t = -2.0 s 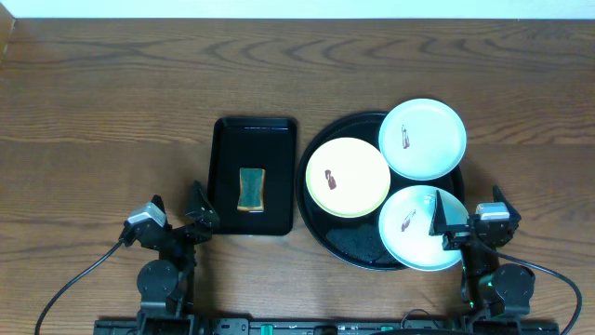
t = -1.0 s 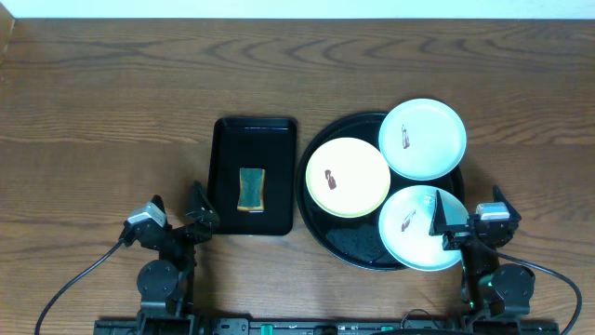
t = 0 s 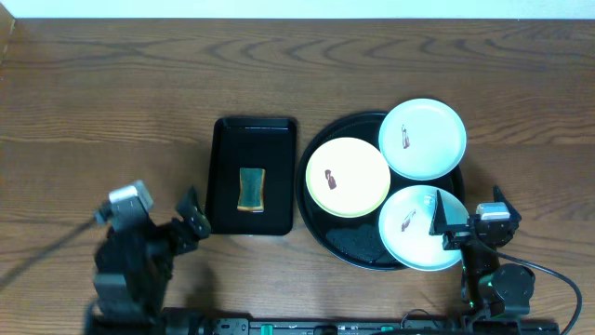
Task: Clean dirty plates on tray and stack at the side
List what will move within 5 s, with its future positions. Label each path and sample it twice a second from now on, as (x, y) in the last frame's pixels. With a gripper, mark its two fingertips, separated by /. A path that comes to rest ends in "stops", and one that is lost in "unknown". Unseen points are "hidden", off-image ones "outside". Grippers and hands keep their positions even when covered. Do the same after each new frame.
robot's left gripper: (143, 203)/(190, 187) (171, 172)/(217, 160) (181, 178)/(221, 167) (201, 180)/(205, 179) (192, 180)/(225, 172) (194, 178)/(227, 169) (194, 178)/(227, 169) (194, 176)/(227, 168) (211, 178)/(240, 172) (231, 190)/(259, 189) (244, 200)/(251, 200)
robot's right gripper: (438, 192)/(491, 188) (439, 192)/(492, 188) (438, 189)/(488, 187) (447, 158)/(496, 160) (410, 136)/(439, 141) (385, 167)/(405, 166) (382, 177)/(395, 177) (382, 180)/(386, 180) stops

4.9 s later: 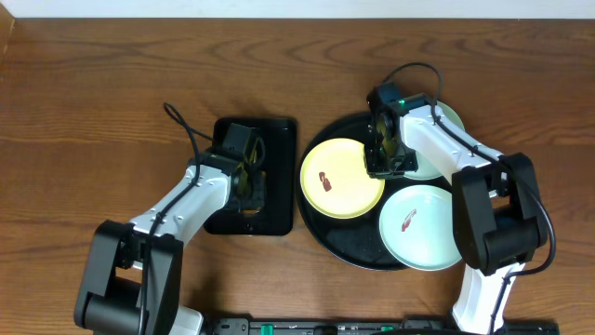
green and yellow sponge: (251, 191) (250, 192) (250, 192) (246, 197) stops
robot's left gripper: (246, 200)/(249, 200) (234, 180)/(261, 180) (239, 180)/(255, 181) (231, 192)/(256, 193) (232, 188)/(257, 188) (232, 191)/(256, 191) (231, 195)/(254, 195) (229, 196)/(252, 196) (227, 192)/(251, 193) (229, 193)/(249, 194) (229, 197)/(249, 197)

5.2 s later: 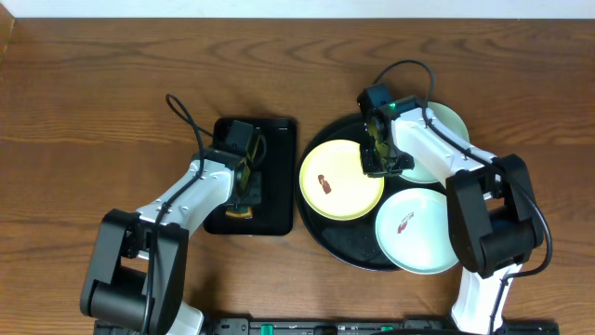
green and yellow sponge: (241, 198) (247, 170) (247, 158) (296, 153) (329, 177) (335, 178) (337, 179) (338, 180) (337, 179) (336, 178) (336, 174)
robot's left gripper: (236, 196)/(241, 196) (244, 166)/(246, 166) (243, 157)/(245, 157) (290, 145)/(292, 144) (330, 176)/(332, 176) (330, 172)/(347, 173) (327, 175)/(354, 177) (319, 175)/(346, 179) (330, 178)/(334, 179) (332, 181)/(334, 181) (323, 176)/(325, 176)

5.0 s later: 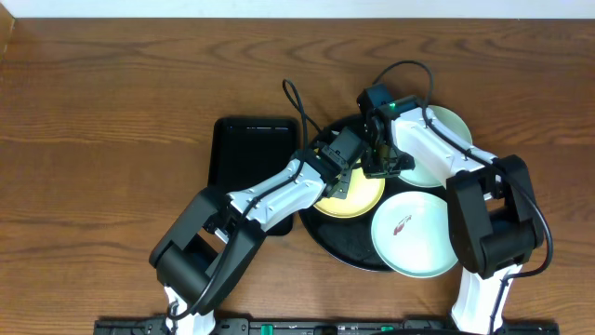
green and yellow sponge: (336, 175) (335, 168) (325, 145) (300, 131) (283, 135) (333, 146) (348, 153) (341, 155) (336, 155) (333, 153) (329, 149)
robot's left gripper: (323, 176)/(325, 177) (320, 166)/(322, 167) (319, 151)/(321, 152) (284, 107)/(286, 107) (283, 141)/(285, 141) (328, 147)/(329, 148) (339, 150)/(341, 151) (329, 150)/(331, 151) (328, 152)/(329, 153) (322, 154)/(324, 155) (318, 140)/(320, 141)

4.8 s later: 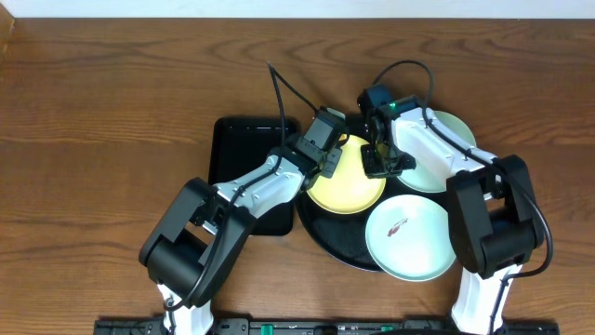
green and yellow sponge: (330, 152) (326, 142) (318, 112) (336, 129) (350, 143) (340, 136) (335, 136) (315, 120) (256, 142) (242, 154) (242, 156)
yellow plate: (344, 174) (344, 174) (343, 175) (343, 175) (343, 175) (343, 175) (343, 175) (343, 175) (343, 175) (344, 171) (351, 163)
robot's left gripper: (318, 144)/(320, 145) (316, 132)/(318, 133) (311, 106)/(313, 107) (333, 136)/(335, 136) (343, 146)/(345, 147) (331, 135)/(333, 136) (327, 137)/(329, 138) (305, 121)/(306, 123) (240, 149)/(242, 149) (233, 158)/(237, 158) (233, 158)/(237, 157)
robot's right gripper: (384, 174)/(385, 174) (384, 173)/(384, 173) (384, 173)/(384, 173) (384, 173)/(384, 173) (384, 173)/(384, 173) (383, 172)/(384, 172) (383, 172)/(384, 172) (383, 172)/(385, 172) (381, 174)/(387, 173) (382, 168)/(382, 168) (389, 148)/(389, 148)

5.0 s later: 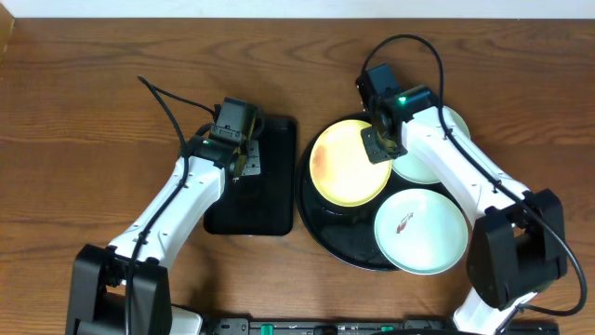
yellow plate: (351, 163) (350, 167) (346, 171) (344, 177) (342, 182) (342, 182) (342, 182) (342, 183) (344, 187) stops
robot's right gripper: (389, 148)/(389, 148) (389, 155)/(389, 155) (384, 159)/(384, 159) (382, 173)/(383, 173) (374, 187)/(388, 187) (366, 193)/(375, 195) (348, 216)/(358, 222) (355, 211)/(368, 221) (357, 212)/(364, 218) (361, 213)/(367, 219) (359, 215)/(367, 222)

